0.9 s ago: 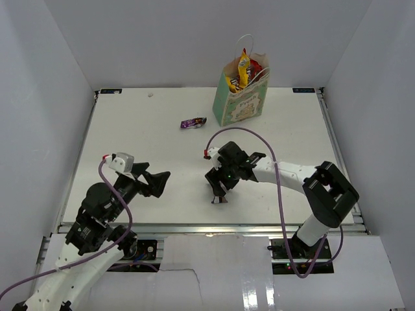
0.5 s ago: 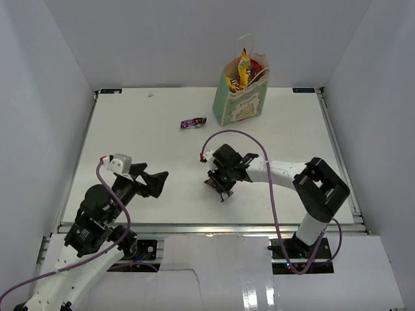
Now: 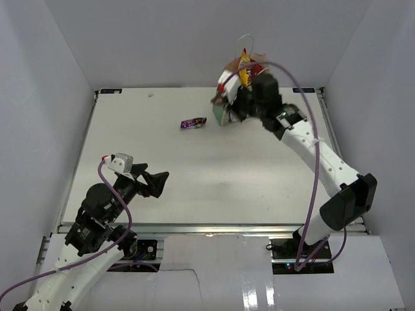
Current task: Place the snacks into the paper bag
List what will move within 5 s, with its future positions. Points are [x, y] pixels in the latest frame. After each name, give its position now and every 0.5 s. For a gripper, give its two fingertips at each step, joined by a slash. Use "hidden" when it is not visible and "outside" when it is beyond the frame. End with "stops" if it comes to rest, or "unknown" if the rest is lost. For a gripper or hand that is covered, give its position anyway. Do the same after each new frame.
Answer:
brown snack packet: [222, 104] hidden [245, 65] [245, 65] hidden hidden hidden hidden hidden hidden hidden
red snack packet: [255, 70] [255, 70] [246, 66] [245, 64] [245, 65] [246, 66] [246, 66] [248, 67] stops
robot's right gripper: [224, 109]/[225, 108] [248, 42]/[249, 41] [251, 69]/[252, 68] [244, 69]/[245, 68] [247, 72]/[259, 63] [249, 54]/[264, 41] [231, 79]/[236, 66] [202, 148]/[198, 130] [200, 131]/[196, 114] [201, 123]/[200, 118] [202, 136]/[202, 135]

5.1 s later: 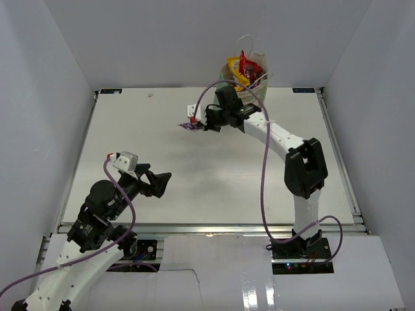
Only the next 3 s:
purple candy packet: [193, 126] [235, 59] [246, 57] [244, 82] stops
robot's right gripper: [199, 128]/[199, 126] [239, 66]/[240, 64] [252, 66]/[255, 63] [252, 69]/[261, 60] [273, 65]/[294, 50] [279, 168]/[298, 162] [282, 166]/[303, 161]

